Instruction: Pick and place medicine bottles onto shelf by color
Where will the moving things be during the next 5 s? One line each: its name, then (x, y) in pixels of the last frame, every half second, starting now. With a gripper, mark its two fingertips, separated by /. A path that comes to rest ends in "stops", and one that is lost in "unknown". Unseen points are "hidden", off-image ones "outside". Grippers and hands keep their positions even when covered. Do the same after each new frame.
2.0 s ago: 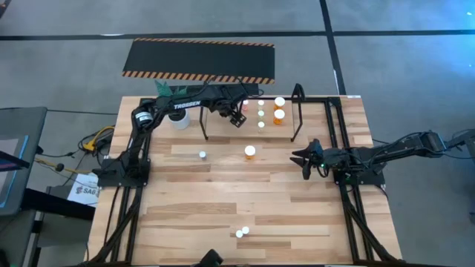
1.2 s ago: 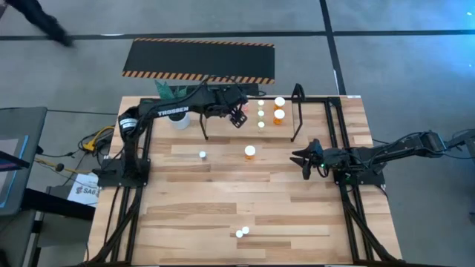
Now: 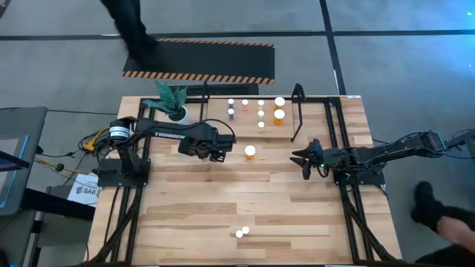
robot's left gripper: (198, 153)/(210, 156) (199, 156)/(210, 158) (200, 154)/(209, 156) (202, 155)/(208, 156) (204, 156)/(208, 157) (209, 153)/(213, 154) (221, 140)/(224, 142) (229, 132)/(231, 135) (231, 128)/(233, 132) (232, 128)/(235, 131) (232, 122)/(235, 125)

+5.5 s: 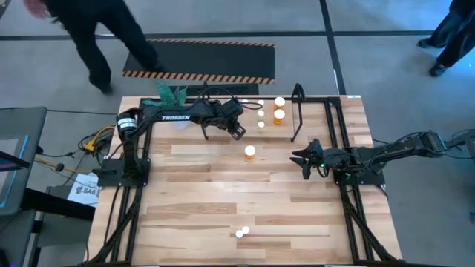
robot's left gripper: (232, 122)/(235, 125) (233, 121)/(236, 123) (233, 120)/(236, 123) (231, 118)/(237, 123) (230, 112)/(237, 119) (208, 113)/(213, 118) (189, 127)/(189, 127) (188, 137)/(188, 137) (190, 143)/(190, 143) stops

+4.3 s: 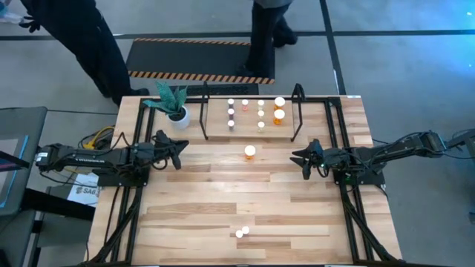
robot's right gripper: (290, 158)/(292, 153) (290, 158)/(292, 153) (290, 158)/(292, 153) (289, 157)/(292, 152) (288, 148)/(290, 144) (289, 145)/(290, 140) (286, 144)/(286, 139) (270, 167)/(272, 162) (261, 190)/(263, 183) (257, 208)/(256, 200) (252, 221)/(249, 212)

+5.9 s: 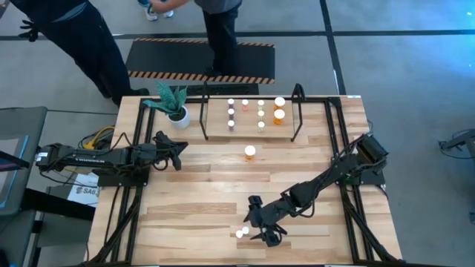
pink bottle with white cap: (246, 230) (246, 230) (246, 230) (246, 230) (246, 230) (246, 230) (247, 233) (248, 232) (249, 228) (250, 195) (251, 161)
robot's right gripper: (251, 240)/(244, 222) (251, 242)/(243, 220) (248, 243)/(241, 222) (249, 243)/(241, 222) (247, 242)/(240, 222) (247, 242)/(241, 226) (248, 243)/(243, 231) (246, 240)/(244, 234) (248, 236)/(246, 230) (250, 208)/(248, 201) (248, 169)/(247, 163)

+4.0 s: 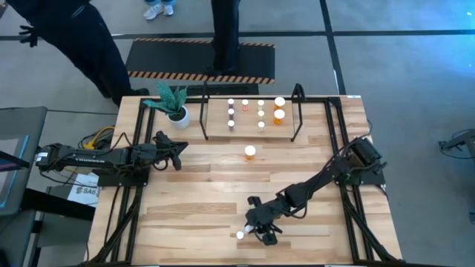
pink bottle with white cap: (249, 228) (250, 195) (251, 161) (246, 128) (241, 120) (243, 115) stops
robot's right gripper: (248, 236)/(246, 230) (250, 208)/(248, 201) (248, 169)/(247, 163) (244, 135)/(245, 129) (235, 122)/(238, 118) (238, 117)/(241, 113) (241, 114)/(245, 111) (241, 114)/(244, 111) (240, 115)/(245, 111) (240, 115)/(246, 109) (244, 112)/(252, 106)

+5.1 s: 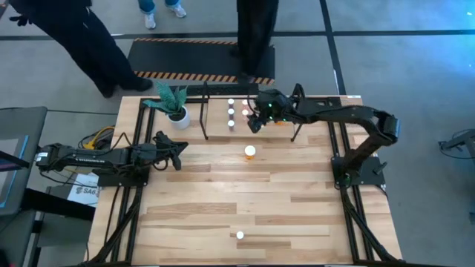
robot's right gripper: (245, 115)/(253, 107) (249, 156)/(254, 147) (248, 200)/(247, 186) (251, 232)/(248, 217) (247, 243)/(242, 223) (240, 245)/(235, 224) (240, 246)/(235, 226) (240, 243)/(236, 226) (240, 242)/(237, 229) (240, 240)/(238, 234) (241, 231)/(239, 224)

